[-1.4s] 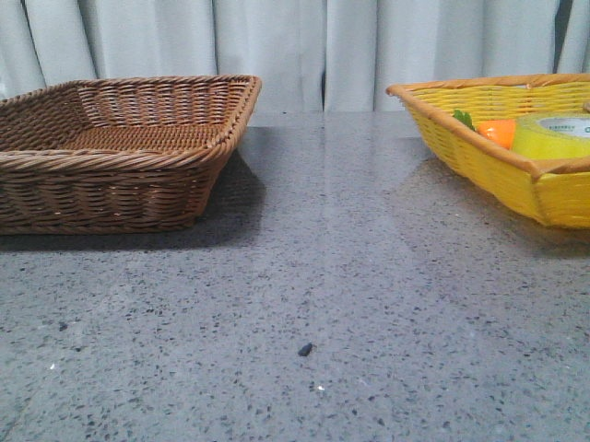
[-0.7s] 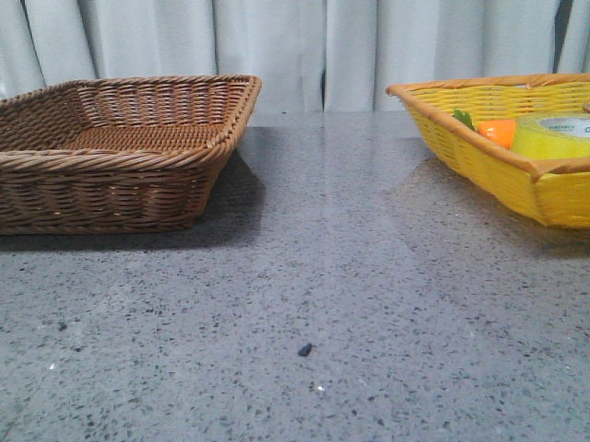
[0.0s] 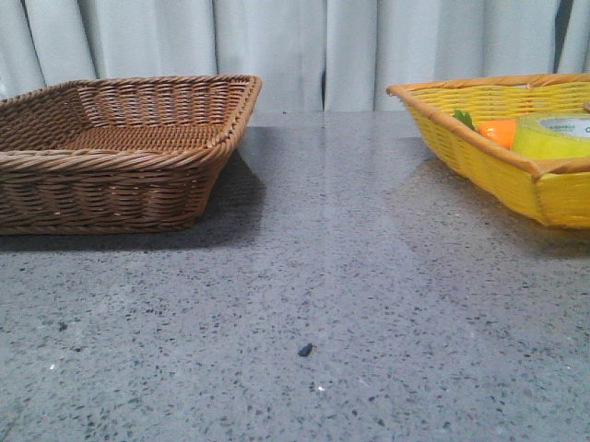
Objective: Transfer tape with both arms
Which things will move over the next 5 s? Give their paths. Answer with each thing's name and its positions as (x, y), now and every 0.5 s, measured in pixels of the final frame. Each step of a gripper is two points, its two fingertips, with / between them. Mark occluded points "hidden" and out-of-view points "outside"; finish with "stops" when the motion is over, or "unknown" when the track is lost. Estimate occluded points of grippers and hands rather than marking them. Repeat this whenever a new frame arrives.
yellow tape roll: (586, 157) (586, 157) (586, 157) (586, 157) (586, 157) (586, 157) (586, 157) (588, 159) (588, 109) (406, 9) (358, 115)
robot's right gripper: outside outside outside outside outside outside (559, 155)/outside (555, 189)/(579, 187) (552, 143)/(565, 142) (358, 40)/(371, 40) (306, 167)/(318, 163)

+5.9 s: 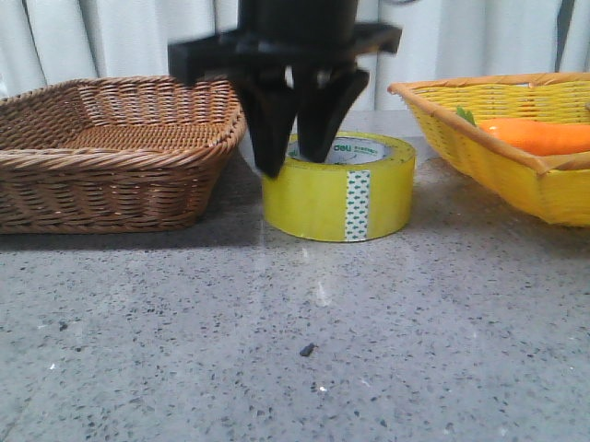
yellow tape roll: (337, 187) (337, 187) (337, 187) (337, 187) (336, 186) (334, 174) (334, 130) hidden (111, 100) (113, 148) (113, 148)
robot's left gripper: outside outside outside (358, 90)/(417, 92) (380, 201)/(434, 218) (401, 213)/(420, 219) (414, 93)/(435, 94) (239, 23)/(254, 27) (178, 148)/(193, 151) (178, 151)/(211, 157) outside
robot's right gripper: (308, 178)/(336, 167) outside outside stops

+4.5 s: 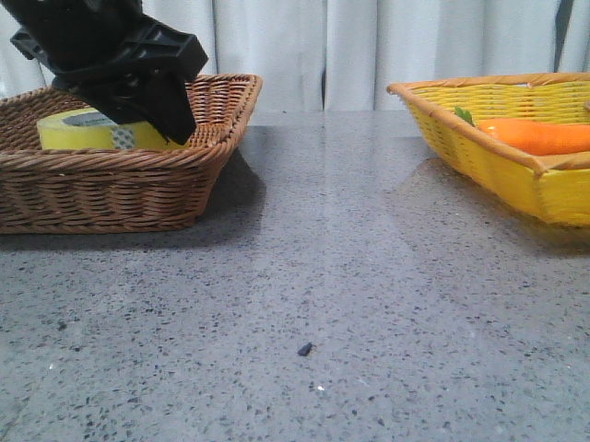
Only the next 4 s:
robot's left gripper: (178, 151)/(211, 157) outside outside outside stops

